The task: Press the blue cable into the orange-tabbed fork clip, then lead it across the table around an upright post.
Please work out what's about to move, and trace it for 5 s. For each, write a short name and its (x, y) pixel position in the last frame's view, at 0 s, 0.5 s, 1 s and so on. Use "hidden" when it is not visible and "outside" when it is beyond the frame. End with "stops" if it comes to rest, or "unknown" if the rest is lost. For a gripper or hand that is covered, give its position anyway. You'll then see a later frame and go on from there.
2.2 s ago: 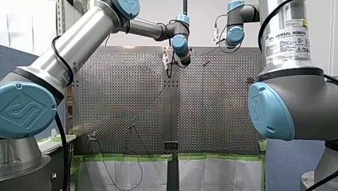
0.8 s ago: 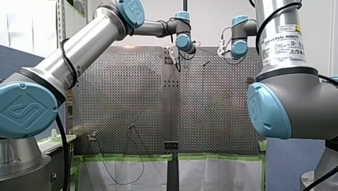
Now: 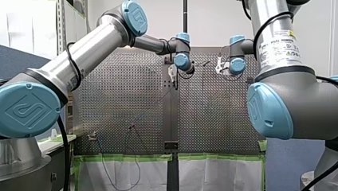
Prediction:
blue cable: (148, 125) (151, 122) (156, 119) (160, 117) (165, 115) (169, 114) (173, 113) stops
robot's left gripper: (191, 70) (190, 70) (189, 72) (188, 72) (187, 72) (187, 72) (185, 73) (188, 73) (188, 77) (185, 80) (184, 75)
robot's right gripper: (233, 71) (234, 89) (238, 106) (245, 115) (249, 127) (252, 139) (256, 153) stops

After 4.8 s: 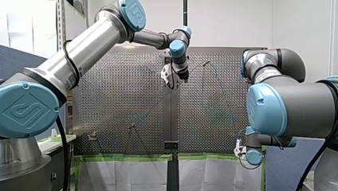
robot's left gripper: (184, 78) (181, 71) (179, 64) (179, 55) (176, 45) (180, 42) (186, 58) (186, 59) (184, 47) (188, 45) (192, 52)

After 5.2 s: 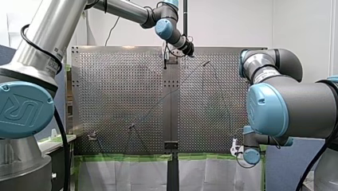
robot's left gripper: (192, 52) (191, 52) (183, 57) (182, 57) (182, 57) (182, 61) (181, 53) (177, 43) (176, 50) (174, 60) (170, 69)

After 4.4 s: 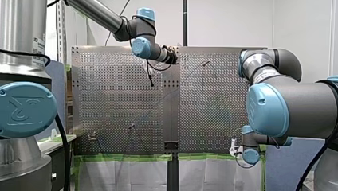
robot's left gripper: (175, 58) (172, 67) (164, 83) (156, 102) (147, 109) (143, 114) stops

